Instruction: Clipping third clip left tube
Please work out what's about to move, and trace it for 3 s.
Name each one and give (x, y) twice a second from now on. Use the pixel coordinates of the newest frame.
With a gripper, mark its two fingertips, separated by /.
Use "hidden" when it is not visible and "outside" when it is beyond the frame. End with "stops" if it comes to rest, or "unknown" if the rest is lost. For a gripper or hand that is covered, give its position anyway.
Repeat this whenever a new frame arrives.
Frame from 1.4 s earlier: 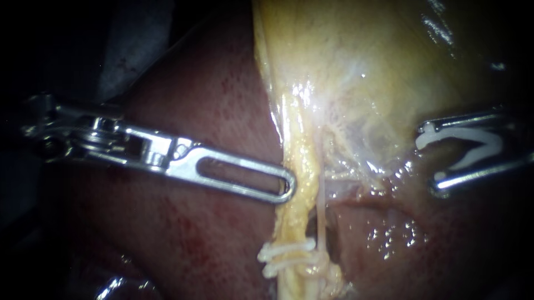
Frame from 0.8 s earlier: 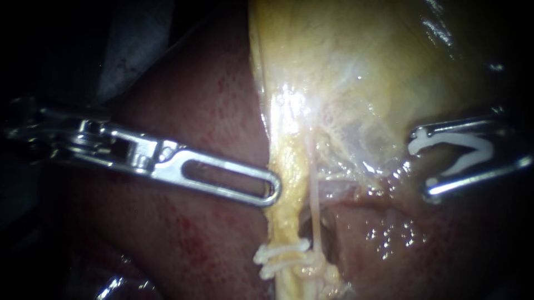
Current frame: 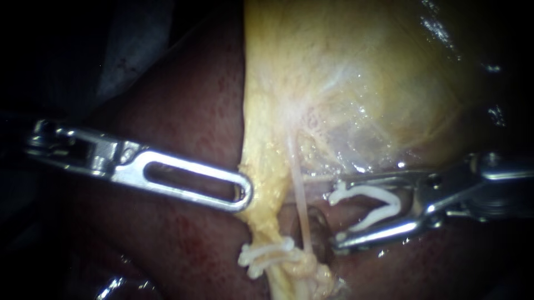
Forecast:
white surgical clip: (365, 211) (320, 230) (297, 228) (279, 226) (261, 225) (261, 230) (256, 229)
right gripper: (335, 185)/(333, 247) (291, 208)/(287, 262) (274, 207)/(263, 256) (258, 208)/(246, 252) (241, 210)/(229, 248) (235, 214)/(229, 255) (228, 216)/(225, 249)

